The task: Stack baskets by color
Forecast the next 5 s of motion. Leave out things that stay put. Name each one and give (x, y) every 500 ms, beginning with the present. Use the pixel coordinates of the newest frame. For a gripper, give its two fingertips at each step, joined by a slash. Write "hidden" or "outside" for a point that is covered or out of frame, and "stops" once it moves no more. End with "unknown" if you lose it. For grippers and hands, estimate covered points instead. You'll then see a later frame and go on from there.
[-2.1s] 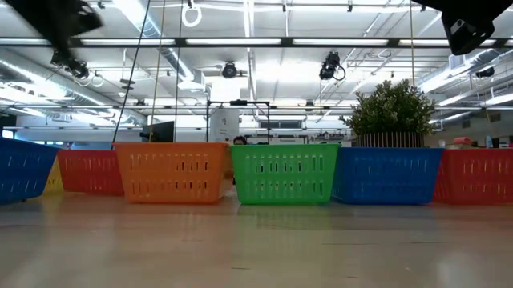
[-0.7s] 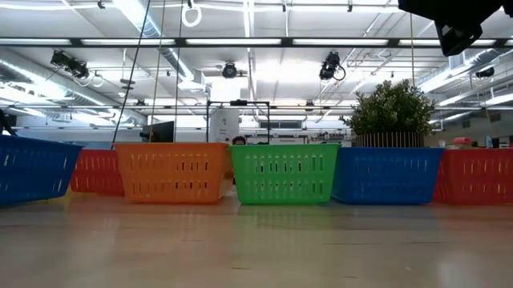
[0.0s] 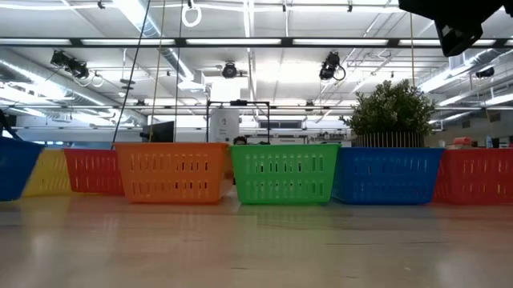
blue plastic basket: (13, 168) hidden (335, 16) (351, 64) (367, 111) (367, 122) (383, 169) stops
robot's left gripper: outside outside outside (364, 112)/(364, 112) (359, 123)/(359, 123) (360, 133)/(361, 133) (364, 125)/(374, 125) (313, 36)/(316, 28) (142, 78)/(137, 73) (95, 113)/(84, 114) (104, 143)/(88, 147)
robot's right gripper: outside/(396, 2) outside outside outside outside outside outside outside outside outside outside

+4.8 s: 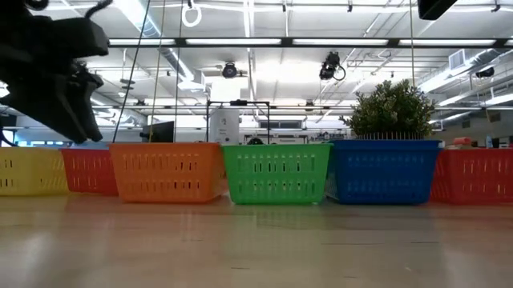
red plastic basket: (107, 171) (108, 167) (126, 140) (185, 78) (222, 73) (233, 84) (303, 82) (455, 86) (460, 119) (464, 141) (465, 144)
robot's left gripper: (100, 138)/(86, 141) (94, 160)/(83, 163) (97, 116)/(96, 116) (167, 49)/(166, 49) (207, 73)/(207, 73) (217, 68)/(217, 67) (189, 34)/(187, 28) outside (122, 1)/outside stops
robot's right gripper: outside outside outside outside (235, 7)/(240, 20) (237, 60)/(239, 62) (312, 56)/(312, 56) outside outside/(511, 89) (507, 122)/(498, 122) outside/(491, 82)

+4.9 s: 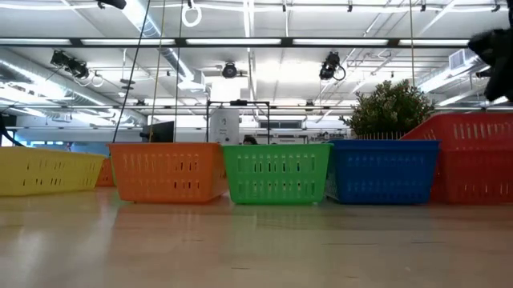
red plastic basket: (465, 143) (466, 145) (475, 170) stops
yellow plastic basket: (42, 171) (42, 171) (42, 171) (43, 171) (43, 171) (43, 171) (43, 171) (43, 171) (43, 171) (43, 171) (55, 130)
robot's left gripper: (123, 1)/outside (123, 1)/outside (115, 7)/outside outside outside (30, 85)/outside (103, 62)/(85, 58) (107, 96)/(89, 103) (77, 99)/(52, 104) outside outside
robot's right gripper: outside/(490, 103) (469, 107)/(467, 109) (450, 78)/(449, 78) outside outside outside outside outside outside outside outside

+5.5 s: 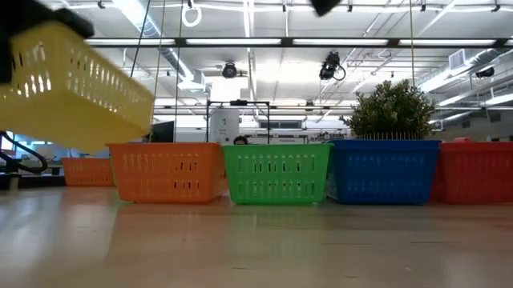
yellow plastic basket: (67, 90) (106, 62) (160, 38) (329, 63) (499, 88) (505, 118) (499, 137) (492, 152) hidden hidden hidden
robot's left gripper: (8, 82)/(6, 81) (21, 41)/(19, 40) (84, 10)/(82, 9) (142, 32)/(130, 40) outside/(133, 6) (121, 7)/(118, 15) (120, 15)/(117, 23) (120, 15)/(117, 23) (120, 15)/(117, 23) (119, 19)/(116, 26) (110, 37)/(105, 39)
robot's right gripper: outside outside outside (307, 25)/(307, 26) outside outside outside (505, 133)/(510, 131) (477, 124)/(498, 116) (415, 49)/(417, 61) outside

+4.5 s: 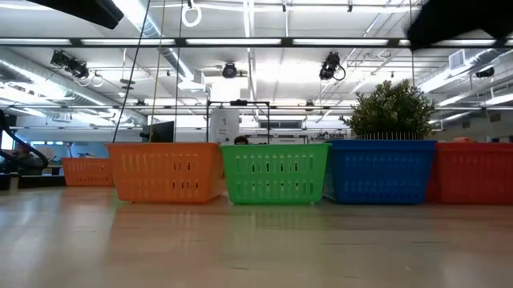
orange plastic basket: (93, 172) (93, 172) (93, 172) (93, 172) (93, 172) (95, 172) (98, 138) (120, 85) (147, 53) (165, 70) (179, 99)
robot's left gripper: (119, 19)/(116, 26) (110, 37)/(105, 39) (162, 74)/(162, 73) (128, 120)/(130, 122) (106, 151)/(102, 156) (100, 164)/(96, 167) (70, 147)/(70, 147) (118, 70)/(117, 70) (137, 4)/(136, 3) (141, 52)/(140, 51) (152, 86)/(151, 86)
robot's right gripper: (415, 49)/(417, 61) outside outside/(280, 2) (327, 5)/(327, 21) (353, 23)/(349, 40) (358, 18)/(353, 37) outside outside outside outside outside

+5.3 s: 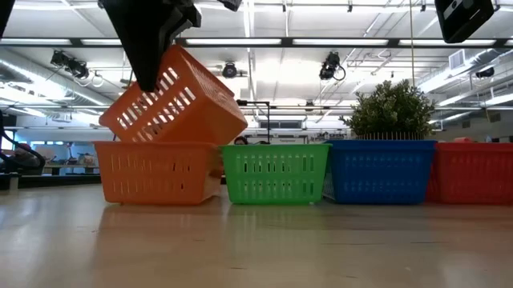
orange plastic basket: (175, 106) (177, 110) (169, 123) (165, 133) (166, 141) (167, 154) (168, 166) stops
orange plastic basket: (158, 172) (162, 172) stops
green plastic basket: (275, 174) (275, 174) (275, 174) (275, 174) (275, 174) (275, 174) (275, 174) (275, 174) (281, 174) (288, 174) (288, 174)
robot's left gripper: (150, 92)/(149, 92) (158, 94)/(157, 94) (154, 111)/(153, 111) (161, 99)/(153, 98) (218, 71)/(218, 72) (215, 114)/(214, 114) (144, 70)/(144, 70) (124, 165)/(124, 165) (138, 137)/(138, 136) (121, 108)/(121, 108) (128, 147)/(121, 152)
robot's right gripper: outside outside outside outside outside outside outside outside/(364, 7) outside stops

